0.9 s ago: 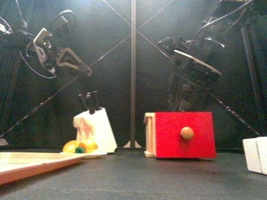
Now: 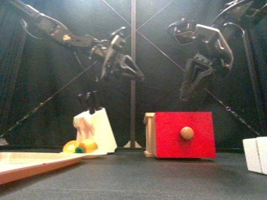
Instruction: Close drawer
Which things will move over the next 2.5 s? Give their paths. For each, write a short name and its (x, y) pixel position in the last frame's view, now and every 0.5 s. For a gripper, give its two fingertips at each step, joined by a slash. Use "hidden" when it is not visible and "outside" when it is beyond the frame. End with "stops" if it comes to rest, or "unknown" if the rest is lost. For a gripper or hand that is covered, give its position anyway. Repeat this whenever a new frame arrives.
red drawer with wooden knob: (183, 135) (183, 135) (183, 135) (179, 135) (178, 135) (177, 135)
robot's left gripper: (139, 77)/(143, 70) (153, 108)/(159, 104) (150, 114)/(156, 111) (149, 115)/(156, 111) (149, 115)/(156, 112) (150, 109)/(157, 105)
robot's right gripper: (185, 91)/(186, 92) (191, 97)/(192, 98) (193, 111)/(194, 112) (185, 115)/(186, 116) (179, 117)/(181, 117) (174, 109)/(175, 110)

